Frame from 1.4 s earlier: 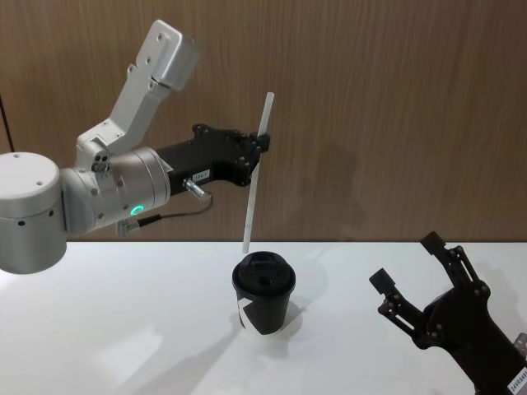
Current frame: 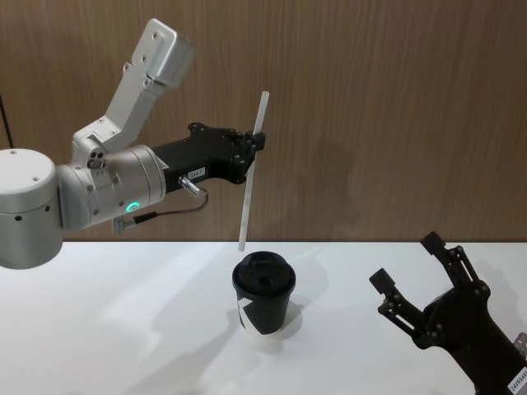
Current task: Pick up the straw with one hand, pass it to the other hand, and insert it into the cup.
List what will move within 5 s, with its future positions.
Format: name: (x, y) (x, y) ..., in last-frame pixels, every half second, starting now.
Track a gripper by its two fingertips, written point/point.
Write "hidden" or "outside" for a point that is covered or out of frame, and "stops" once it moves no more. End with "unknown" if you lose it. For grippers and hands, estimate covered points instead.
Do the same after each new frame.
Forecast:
white straw: (252, 171) (252, 171) (252, 171) (252, 171) (252, 171) (271, 190) (320, 238) (368, 286) (401, 316) (412, 316) (423, 317)
robot's left gripper: (259, 133)/(261, 135) (259, 133)/(261, 135) (259, 134)/(261, 135) (259, 133)/(261, 135) (259, 134)/(261, 135) (259, 133)/(261, 135) (259, 132)/(263, 135) (253, 125)/(276, 141) (243, 118)/(285, 149) stops

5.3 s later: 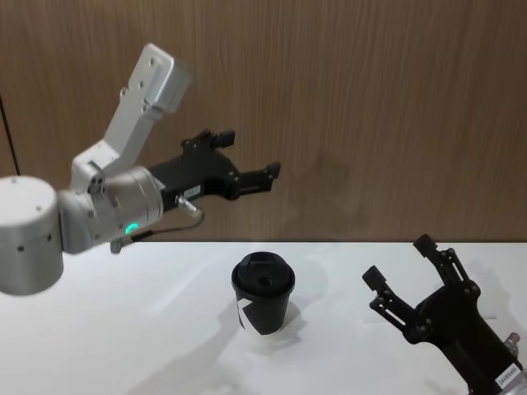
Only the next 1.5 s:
robot's left gripper: (232, 133)/(276, 164) (209, 165)/(255, 196) (185, 196)/(234, 226) (162, 225)/(214, 254)
robot's right gripper: (373, 268)/(424, 238) (362, 270)/(414, 248) (363, 277)/(417, 262) (365, 280)/(420, 265)

